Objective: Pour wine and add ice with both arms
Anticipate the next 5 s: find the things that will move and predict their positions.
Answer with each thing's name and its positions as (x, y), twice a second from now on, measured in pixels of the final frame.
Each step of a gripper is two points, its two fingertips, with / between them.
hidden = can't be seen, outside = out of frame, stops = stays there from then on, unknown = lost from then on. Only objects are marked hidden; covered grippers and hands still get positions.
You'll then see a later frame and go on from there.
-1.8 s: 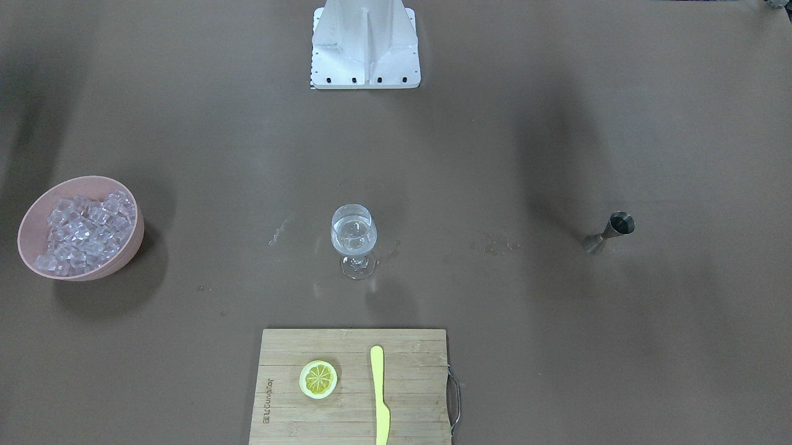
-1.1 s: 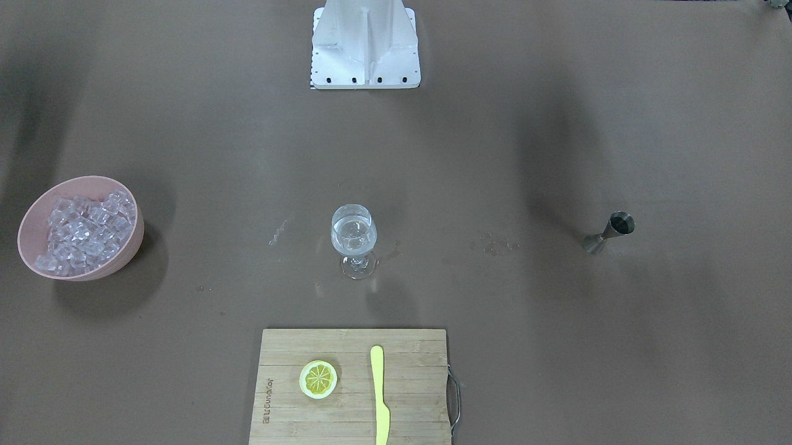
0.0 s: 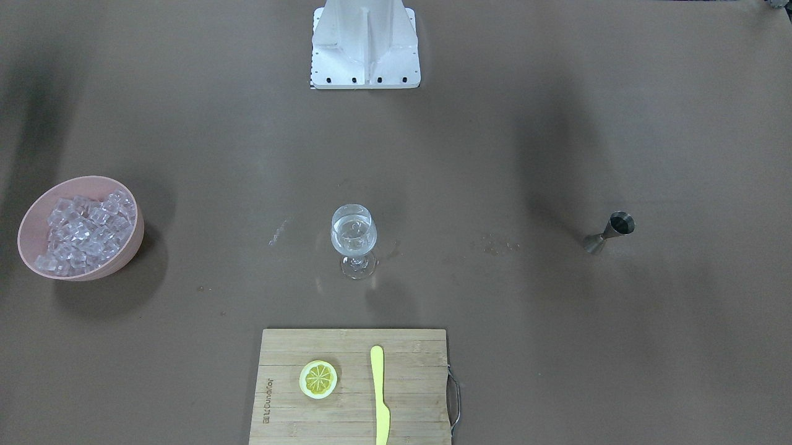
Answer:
robot's left gripper: outside outside outside outside outside/(755, 202) (713, 223)/(659, 220) (676, 216)/(625, 222) (668, 207)/(622, 221) (671, 210)/(630, 227) (655, 215)/(615, 232) (645, 222)/(605, 238)

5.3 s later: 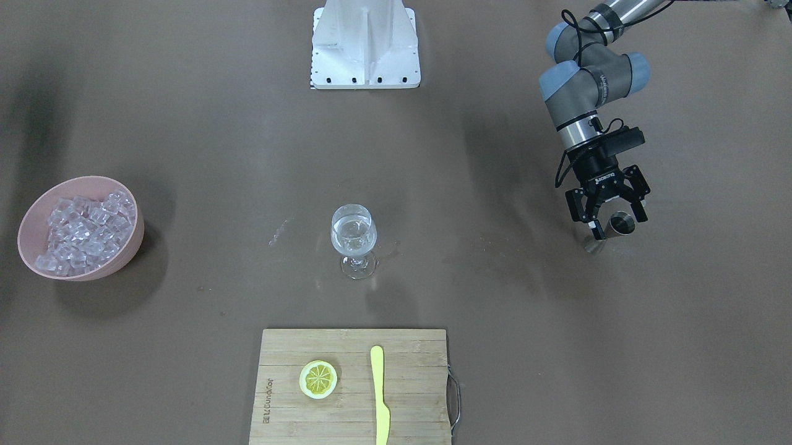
robot's left gripper: (643, 223)/(603, 239) (643, 225)/(604, 242) (636, 230)/(597, 247) (628, 240)/(592, 254) (623, 244)/(595, 254) (621, 246)/(599, 254) (619, 246)/(598, 254) (617, 247)/(599, 253) (623, 244)/(605, 250) (623, 242)/(607, 247) (617, 243)/(606, 246)

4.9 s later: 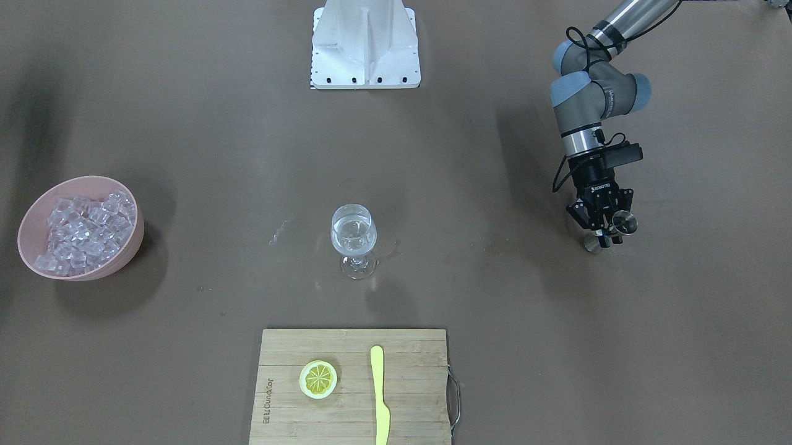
steel jigger: (611, 231) (595, 219) (572, 206) (525, 173) (485, 153) (461, 154) (438, 155) (413, 163) (395, 173) (390, 182) (383, 185)
robot's left gripper: (618, 244)/(608, 247) (603, 235)/(592, 237) (567, 221)/(555, 220) (518, 191)/(506, 186) (475, 164)/(467, 156) (462, 161)/(454, 152) (436, 171)/(429, 162) (405, 181)/(397, 172) (400, 189)/(391, 180) (395, 198)/(386, 189) (390, 202)/(381, 194)

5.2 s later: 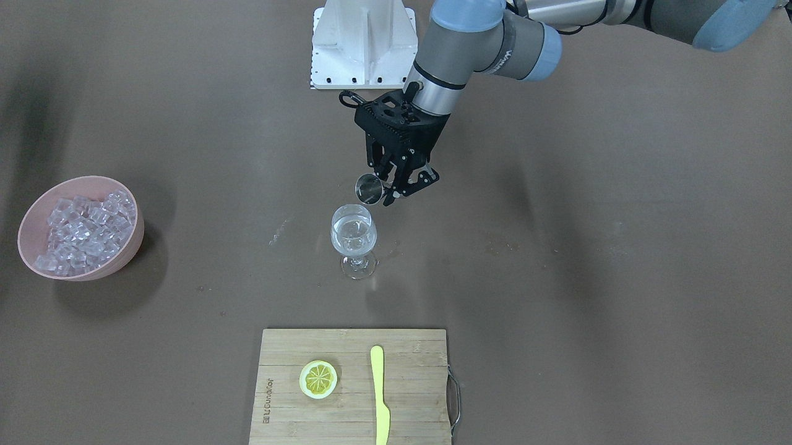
steel jigger: (381, 187) (379, 190) (377, 193) (375, 196) (375, 196) (376, 197) (382, 199) (386, 200) stops
robot's left gripper: (388, 203)/(379, 194) (382, 203)/(373, 194) (382, 206)/(372, 198) (384, 211)/(375, 203) (385, 211)/(376, 202) (387, 210)/(378, 202) (393, 213)/(384, 204) (396, 212)/(388, 203) (396, 213)/(389, 204) stops

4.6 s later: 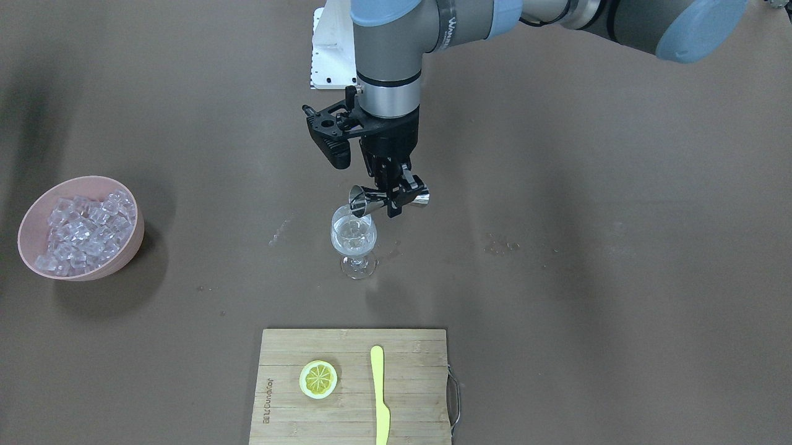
steel jigger: (387, 199) (393, 206) (397, 211) (396, 209) (395, 207) (395, 205) (396, 203) (403, 203) (438, 212) (474, 221) (535, 224)
robot's left gripper: (395, 213)/(388, 205) (399, 221)/(393, 212) (404, 226)/(398, 218) (399, 225)/(395, 217) (400, 222)/(397, 215) (404, 222)/(402, 215) (404, 220)/(403, 213) (401, 218)/(400, 210) (402, 222)/(399, 214) (461, 241)/(455, 231) (548, 236)/(538, 227)

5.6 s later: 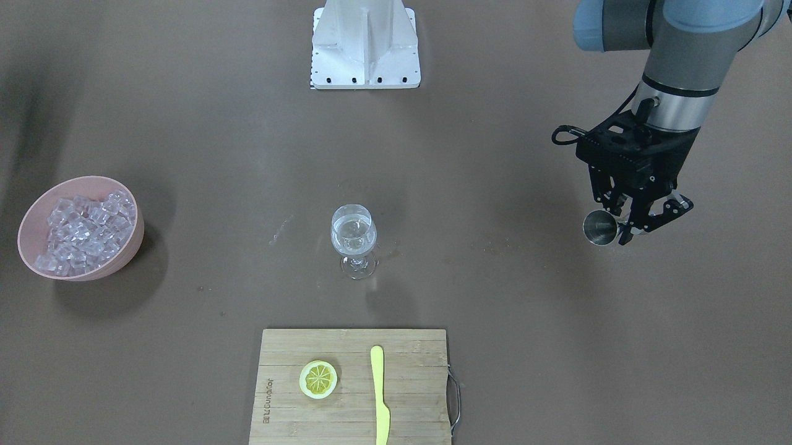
steel jigger: (615, 225) (639, 222) (663, 218) (655, 219) (658, 224) (658, 232) (639, 241) (623, 249) (619, 251) (615, 252) (613, 253)
robot's left gripper: (616, 240)/(603, 231) (634, 238)/(619, 231) (656, 231)/(641, 228) (652, 235)/(639, 236) (665, 236)/(653, 239) (662, 252)/(650, 256) (636, 262)/(625, 266) (628, 261)/(617, 265) (624, 261)/(613, 265) (630, 256)/(602, 265) (634, 248)/(592, 260)

